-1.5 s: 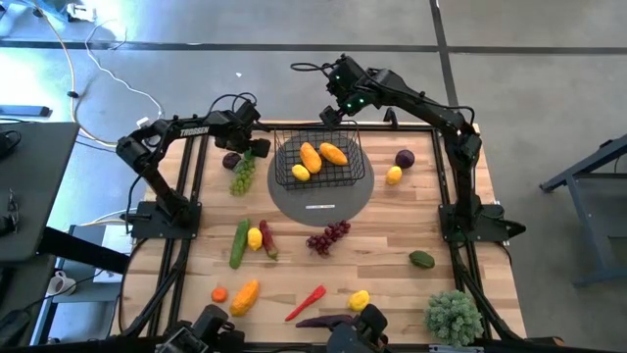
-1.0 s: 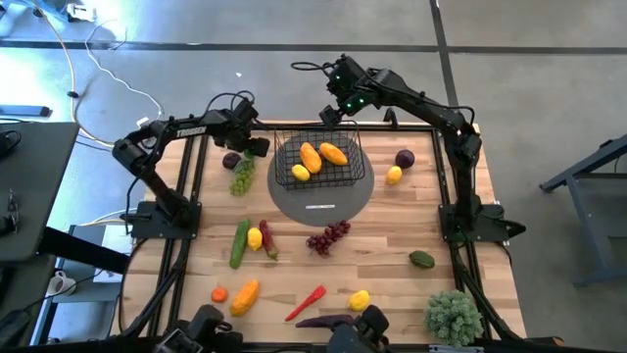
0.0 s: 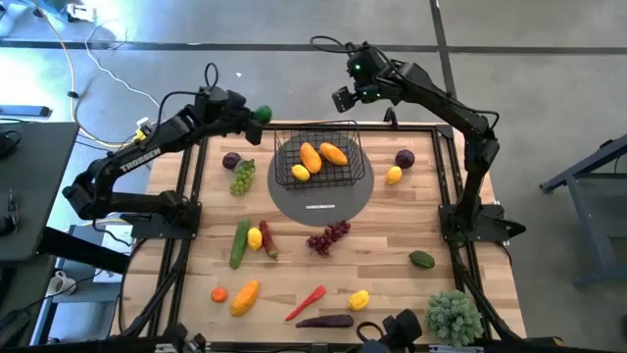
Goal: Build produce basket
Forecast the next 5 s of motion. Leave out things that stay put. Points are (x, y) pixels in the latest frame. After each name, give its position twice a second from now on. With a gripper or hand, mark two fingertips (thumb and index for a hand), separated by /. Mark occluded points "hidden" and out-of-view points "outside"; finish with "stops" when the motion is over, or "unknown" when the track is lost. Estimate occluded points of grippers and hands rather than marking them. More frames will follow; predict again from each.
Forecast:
green lime: (263, 115) (276, 126) (290, 137) (295, 145) (292, 151) (291, 158) stops
robot's left gripper: (260, 115)/(267, 120) (282, 124)/(287, 131) (293, 136)/(298, 144) (292, 149)/(297, 157) (290, 149)/(296, 159) (291, 141)/(298, 152) (290, 128)/(297, 140) (279, 118)/(286, 130) stops
robot's right gripper: (342, 97)/(359, 90) (344, 97)/(360, 90) (345, 99)/(362, 92) (346, 100)/(362, 93) (353, 108)/(370, 102) (364, 108)/(381, 99) (383, 116)/(400, 106) (394, 132)/(411, 123) (405, 146)/(422, 138) (398, 151)/(413, 145) (395, 154)/(411, 147)

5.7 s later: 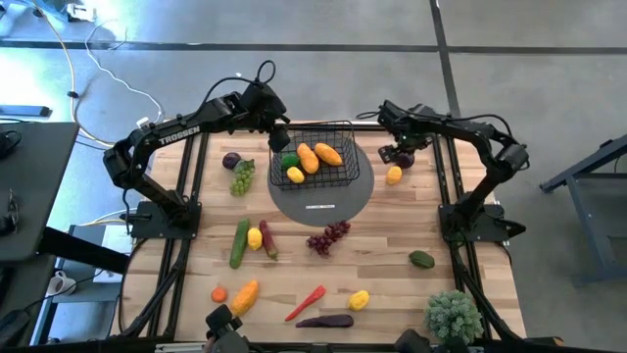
dark purple plum: (405, 159) (405, 159) (405, 159) (408, 158) (409, 158) (408, 156) (401, 149) (388, 138) (358, 135) (335, 149) (332, 161)
robot's left gripper: (279, 118)/(287, 129) (279, 118)/(287, 129) (279, 118)/(287, 129) (279, 118)/(287, 129) (279, 118)/(287, 129) (279, 118)/(287, 129) (279, 118)/(286, 129) (279, 118)/(286, 129) (277, 120)/(285, 132) (270, 117)/(279, 128) (266, 138)/(276, 147)
robot's right gripper: (396, 158)/(411, 152) (396, 157)/(411, 151) (397, 162)/(412, 156) (399, 160)/(414, 154) (401, 161)/(415, 155) (403, 160)/(413, 157) (404, 157)/(414, 154) (382, 136)/(390, 136) (349, 124)/(356, 123) (333, 151)/(339, 145) (331, 165)/(336, 158)

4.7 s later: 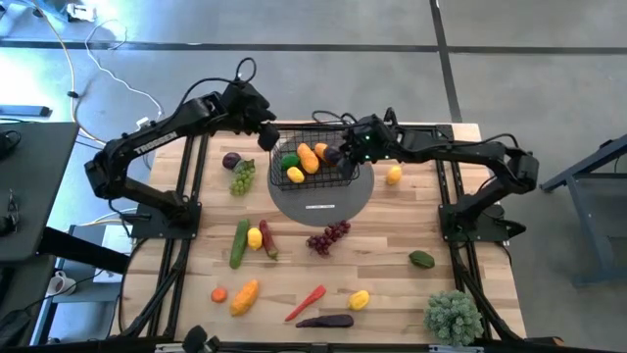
dark purple plum: (332, 155) (333, 163) (335, 165) (328, 170) stops
robot's left gripper: (267, 120)/(277, 129) (265, 152)/(275, 161) (270, 182)/(278, 193) (267, 202)/(275, 214) (259, 210)/(270, 223) (244, 247)/(258, 258) (239, 268)/(252, 280) (242, 281)/(255, 293) (242, 287)/(256, 299) (246, 290)/(253, 296) (248, 290)/(253, 296)
robot's right gripper: (332, 157)/(337, 151) (332, 168)/(337, 161) (334, 171)/(342, 160) (332, 168)/(340, 156) (328, 158)/(337, 146) (335, 151)/(345, 139) (335, 150)/(346, 140) (337, 155)/(348, 146) (340, 160)/(351, 150) stops

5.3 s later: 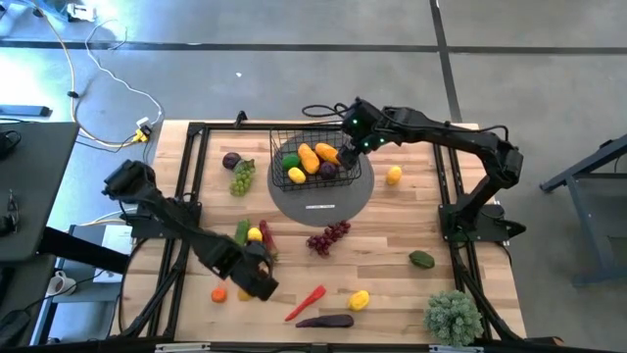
orange mango: (252, 283) (270, 238) (283, 182) (293, 142) (296, 136) (302, 137) (310, 143) (317, 150) stops
hand on the left: outside outside outside outside (250, 345)/(246, 334) (254, 343)/(249, 333) (261, 341)/(255, 330) (268, 338)/(260, 327) (262, 344)/(257, 330) outside outside
robot's left gripper: (259, 274)/(265, 279) (274, 228)/(280, 232) (285, 176)/(291, 181) (290, 127)/(294, 133) (301, 121)/(303, 130) (309, 133)/(311, 142) (315, 141)/(316, 150) (317, 133)/(319, 148) (312, 127)/(315, 142) (299, 131)/(302, 145) (288, 151)/(291, 164)
robot's right gripper: (340, 156)/(350, 144) (338, 149)/(348, 137) (336, 134)/(348, 124) (338, 128)/(352, 121) (341, 123)/(356, 118) (341, 122)/(356, 118) (343, 125)/(358, 120) (346, 137)/(362, 132) (351, 145)/(367, 139) (354, 164)/(369, 156) (376, 187)/(391, 177)

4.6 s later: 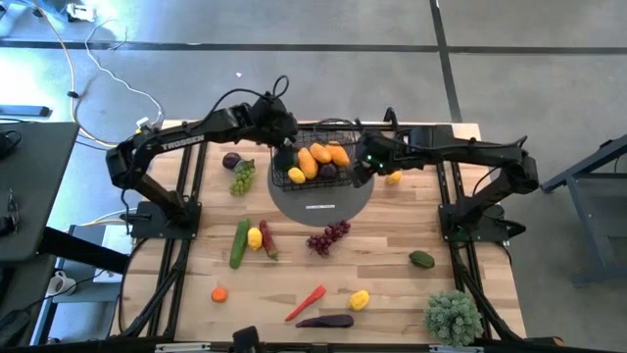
dark green avocado: (421, 259) (421, 259) (421, 259) (421, 259) (421, 259) (421, 259) hidden hidden (399, 256) (367, 234) (348, 201)
robot's left gripper: (296, 136)/(299, 150) (288, 150)/(291, 164) (290, 157)/(293, 171) (289, 162)/(293, 176) (292, 178)/(296, 192) (292, 180)/(296, 194) (292, 180)/(296, 194) (292, 180)/(296, 195) (292, 182)/(296, 196) (287, 180)/(292, 196) (309, 177)/(309, 195)
robot's right gripper: (356, 169)/(371, 161) (381, 195)/(396, 184) (400, 224)/(413, 211) (410, 243)/(422, 229) (419, 260)/(429, 246) (419, 266)/(429, 252) (421, 268)/(431, 255) (422, 269)/(426, 264) (400, 264)/(404, 259) (369, 242)/(372, 237) (348, 209)/(351, 203)

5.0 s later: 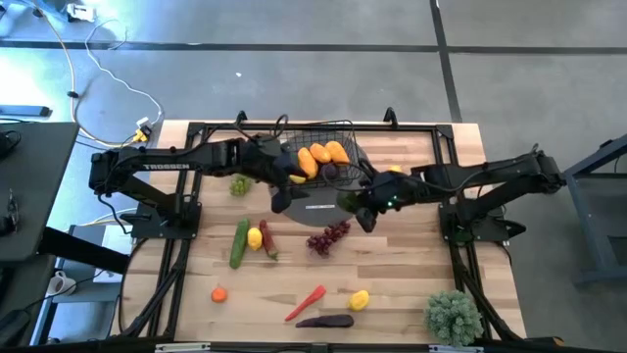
dark green avocado: (348, 201) (338, 181) (331, 172) (329, 164) (329, 162) (313, 158) (297, 154) hidden hidden hidden hidden
robot's left gripper: (309, 177)/(309, 195) (319, 169)/(319, 188) (324, 162)/(325, 181) (329, 153)/(330, 172) (329, 153)/(330, 163) (322, 148)/(324, 157) (300, 145)/(302, 152) (293, 150)/(296, 156) (293, 156)/(296, 163) stops
robot's right gripper: (348, 209)/(351, 203) (338, 189)/(341, 183) (332, 181)/(334, 174) (329, 175)/(331, 169) (329, 172)/(332, 165) (330, 163)/(338, 152) (340, 154)/(353, 147) (358, 144)/(372, 142) (380, 149)/(396, 152) (385, 164)/(401, 168) (388, 173)/(403, 179)

